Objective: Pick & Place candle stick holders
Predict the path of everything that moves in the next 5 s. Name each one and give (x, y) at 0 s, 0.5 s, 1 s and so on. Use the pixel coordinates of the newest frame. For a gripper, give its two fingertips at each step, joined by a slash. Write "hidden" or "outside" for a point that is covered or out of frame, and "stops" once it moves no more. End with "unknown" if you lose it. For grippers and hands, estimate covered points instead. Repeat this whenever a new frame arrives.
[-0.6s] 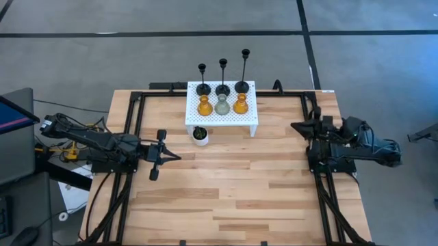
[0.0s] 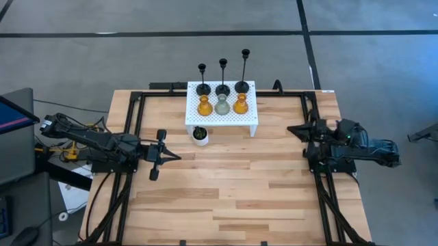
robot's left gripper: (181, 158)/(181, 158) (181, 158)/(181, 158) (181, 158)/(181, 158) (181, 158)/(181, 158) (178, 166)/(178, 166) (168, 157)/(168, 158) (163, 157)/(163, 158) (172, 163)/(171, 163) (175, 163)/(175, 163) stops
robot's right gripper: (287, 128)/(287, 128) (278, 138)/(278, 138) (275, 143)/(275, 143) stops

